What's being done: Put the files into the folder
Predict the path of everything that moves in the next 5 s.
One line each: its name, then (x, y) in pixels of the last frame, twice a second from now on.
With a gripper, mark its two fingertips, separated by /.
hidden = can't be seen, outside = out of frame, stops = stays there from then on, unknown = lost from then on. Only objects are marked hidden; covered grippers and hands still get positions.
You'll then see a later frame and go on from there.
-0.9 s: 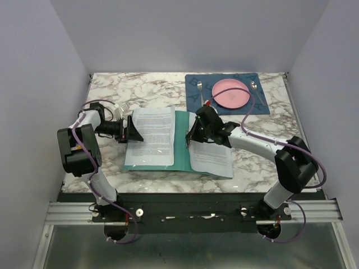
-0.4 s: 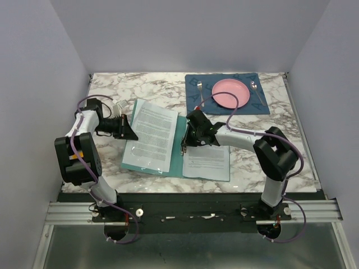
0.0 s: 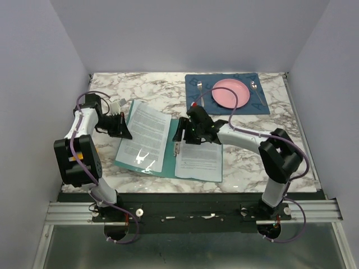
teal folder: (171, 143) (167, 142) (171, 141) (170, 141) (176, 141) (187, 143) (190, 148) (187, 149) (179, 150) (175, 146) (176, 147)
printed sheet in clear sleeve: (144, 136) (139, 133) (146, 132) (145, 132) (154, 131) (174, 132) (177, 132) (169, 131) (160, 134) (157, 134) hidden
printed white paper sheet: (199, 151) (192, 146) (196, 146) (195, 146) (195, 146) (199, 150) (205, 163) (205, 164) (199, 163) (192, 157) (185, 153)
robot's left gripper: (132, 137)/(132, 137) (127, 134)/(128, 134) (136, 131)/(137, 132) (136, 131)/(137, 131) (150, 128)/(152, 129) (173, 129)/(176, 130) (173, 128)/(176, 130) (161, 131)/(163, 132) (151, 135)/(151, 136) (150, 135)/(153, 136) (162, 135)/(175, 140)
robot's right gripper: (174, 139)/(186, 141) (202, 142)/(215, 146) (203, 144)/(216, 148) (208, 141)/(222, 145) (201, 141)/(213, 145) (203, 142)/(216, 146) (215, 144)/(231, 148) (221, 152)/(237, 157) (218, 154)/(234, 158) (204, 144)/(218, 150) (193, 136)/(207, 142)

